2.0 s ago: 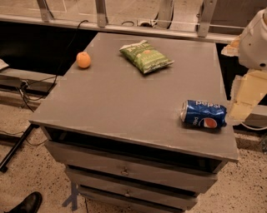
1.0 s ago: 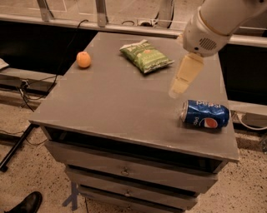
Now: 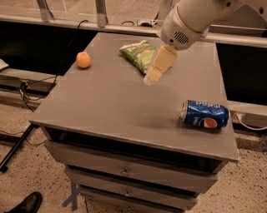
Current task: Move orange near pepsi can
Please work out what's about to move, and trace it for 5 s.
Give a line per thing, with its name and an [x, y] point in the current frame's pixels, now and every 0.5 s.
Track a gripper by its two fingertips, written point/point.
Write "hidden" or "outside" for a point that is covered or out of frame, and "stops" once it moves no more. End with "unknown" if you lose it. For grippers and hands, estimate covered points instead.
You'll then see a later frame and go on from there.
orange: [83, 60] [83, 60] [83, 60] [83, 60] [83, 60] [83, 60] [83, 60] [87, 59] [98, 57] [120, 58] [143, 61]
robot gripper: [148, 82]/[158, 34] [126, 72]/[142, 31] [102, 60]/[123, 27] [84, 57]/[106, 30] [73, 59]/[96, 35] [69, 64]/[90, 41] [69, 67]/[87, 48] [78, 67]/[87, 55] [91, 64]/[98, 53] [114, 65]/[121, 53] [136, 69]/[143, 56]

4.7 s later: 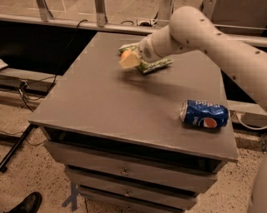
orange: [128, 58] [150, 63] [164, 70] [173, 77] [179, 82] [182, 89] [183, 90] [185, 90] [192, 90] [198, 90] [201, 91]
robot gripper: [122, 66]/[129, 53] [143, 71]/[150, 57] [157, 78]/[163, 64] [165, 85]/[171, 71] [171, 90]/[176, 76] [175, 98]/[181, 83] [175, 99]/[181, 84] [173, 100]/[183, 82] [170, 102]/[189, 75] [168, 102]/[194, 69] [166, 98]/[195, 68]

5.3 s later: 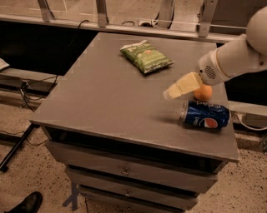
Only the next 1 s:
robot gripper: [166, 96]/[196, 67] [171, 95]/[203, 68] [177, 94]/[211, 69]

